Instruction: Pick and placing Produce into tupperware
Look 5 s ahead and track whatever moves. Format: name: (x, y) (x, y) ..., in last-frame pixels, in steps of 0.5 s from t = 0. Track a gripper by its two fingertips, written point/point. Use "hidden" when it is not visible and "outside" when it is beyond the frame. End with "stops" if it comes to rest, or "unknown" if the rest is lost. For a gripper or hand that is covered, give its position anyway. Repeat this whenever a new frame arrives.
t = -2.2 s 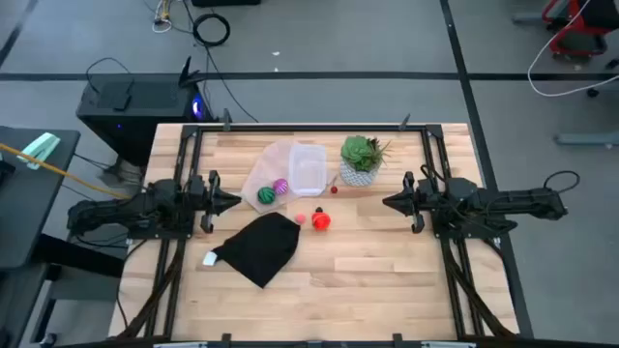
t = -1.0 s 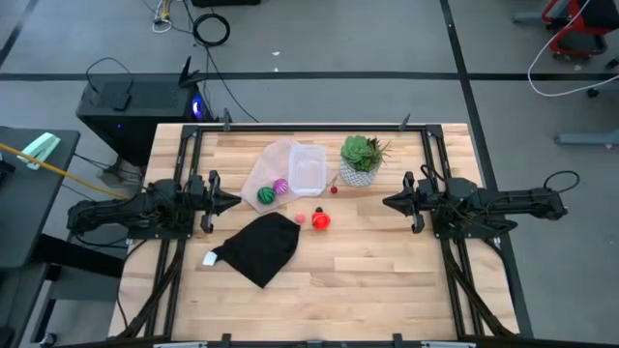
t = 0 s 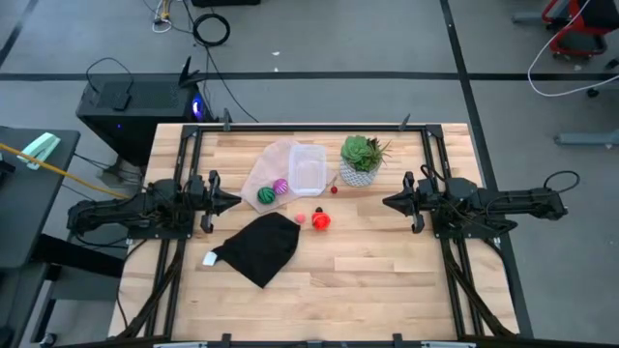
robot's left gripper: (242, 199)/(242, 202) (242, 200)/(242, 201) (242, 199)/(242, 201) (242, 199)/(242, 202) (242, 199)/(241, 200) (241, 184)/(241, 185) (241, 184)/(241, 184) (215, 157)/(215, 158) (206, 111)/(207, 113) (254, 142)/(255, 143) (264, 165)/(264, 171)
robot's right gripper: (383, 202)/(382, 200) (383, 202)/(383, 200) (383, 202)/(382, 200) (383, 202)/(383, 200) (383, 201)/(382, 200) (383, 201)/(382, 200) (383, 190)/(383, 190) (407, 149)/(407, 148) (406, 117)/(407, 117) (404, 122)/(404, 122) (404, 131)/(405, 131)

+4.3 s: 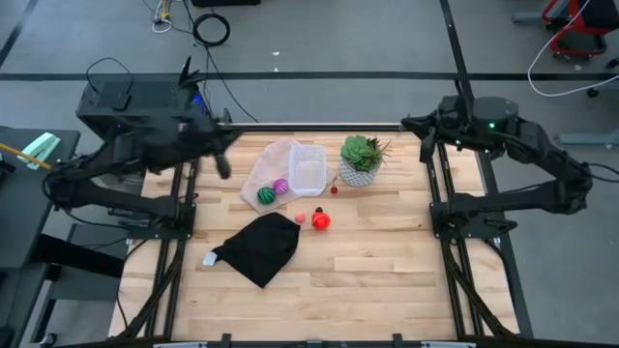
green striped toy watermelon: (266, 195) (266, 195) (266, 195) (266, 195) (266, 195) (266, 195) (266, 195) (265, 195) (264, 196) (265, 193) (278, 174)
robot's left gripper: (247, 128)/(248, 130) (258, 161)/(259, 166) (264, 168)/(265, 171) (261, 180)/(262, 180) (261, 194)/(262, 196) (260, 187)/(270, 203) (263, 189)/(270, 209) (268, 189)/(273, 209) (268, 191)/(272, 207) (259, 190)/(264, 205) (281, 157)/(288, 173)
robot's right gripper: (401, 122)/(402, 121) (406, 129)/(406, 128) (401, 133)/(402, 132) (398, 134)/(399, 133) (397, 134)/(398, 133) (394, 137)/(395, 136) (390, 142)/(390, 142) stops

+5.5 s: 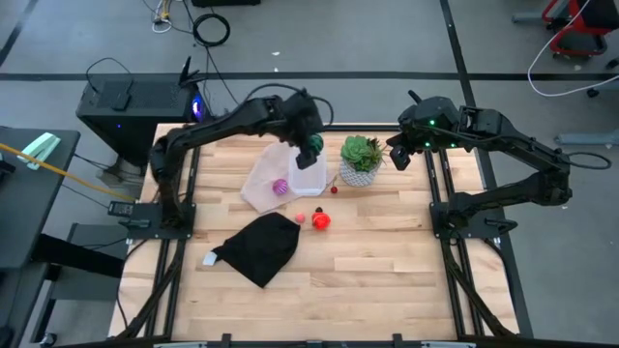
green striped toy watermelon: (314, 143) hidden hidden (307, 160) (308, 163) (307, 162) (306, 163) (302, 164) stops
robot's left gripper: (314, 137)/(319, 155) (306, 136)/(308, 154) (308, 146)/(309, 163) (310, 152)/(310, 168) (309, 154)/(309, 170) (308, 154)/(308, 170) (307, 157)/(308, 172) (298, 165)/(298, 180) (302, 160)/(302, 175) stops

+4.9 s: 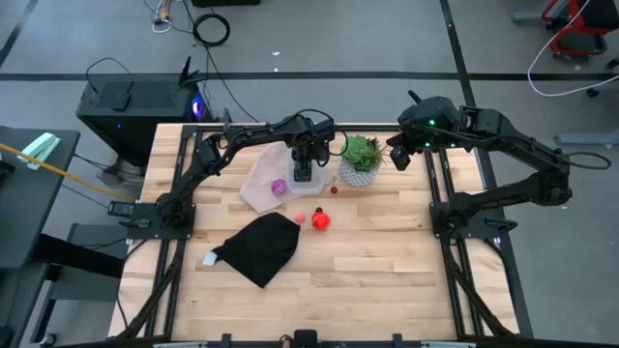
robot's left gripper: (303, 157)/(304, 175) (309, 151)/(309, 170) (298, 128)/(302, 149) (264, 94)/(273, 111) (279, 89)/(285, 104) (291, 63)/(296, 73) (273, 106)/(276, 112) (250, 138)/(253, 145) (256, 157)/(257, 167) (267, 171)/(265, 187) (275, 170)/(274, 185)

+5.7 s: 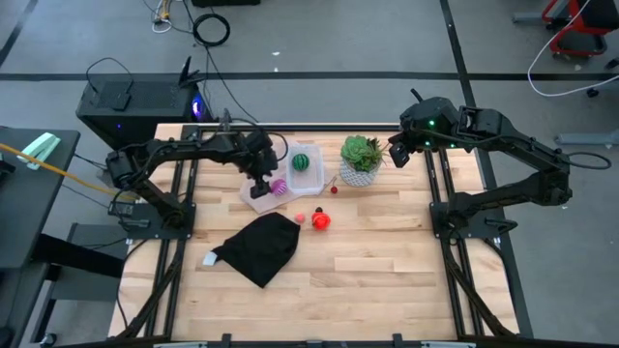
purple striped toy onion: (279, 188) (279, 188) (279, 188) (279, 188) (279, 188) (279, 188) (279, 188) (279, 187) (276, 183) (268, 169) (286, 147)
robot's left gripper: (273, 177)/(274, 192) (277, 174)/(277, 193) (276, 178)/(277, 198) (282, 178)/(283, 198) (282, 180)/(283, 200) (282, 179)/(282, 197) (282, 181)/(282, 195) (282, 181)/(282, 195) (282, 175)/(283, 190) (268, 164)/(270, 179) (287, 134)/(290, 151)

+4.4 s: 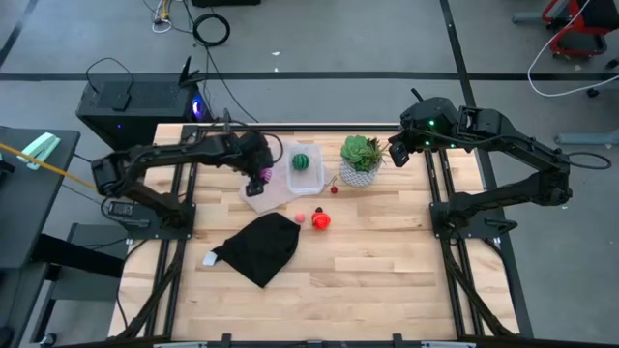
purple striped toy onion: (264, 175) (281, 146) (300, 152) (303, 164) (303, 169) (301, 171) (300, 172) (299, 173) (301, 174) (310, 180) (310, 181)
robot's left gripper: (267, 168)/(268, 183) (284, 137)/(287, 154) (305, 146)/(306, 162) (306, 158)/(305, 173) (307, 160)/(306, 175) (306, 164)/(305, 179) (307, 165)/(302, 180) (307, 165)/(302, 179) (307, 164)/(301, 179) (306, 163)/(301, 179) (323, 156)/(318, 173)

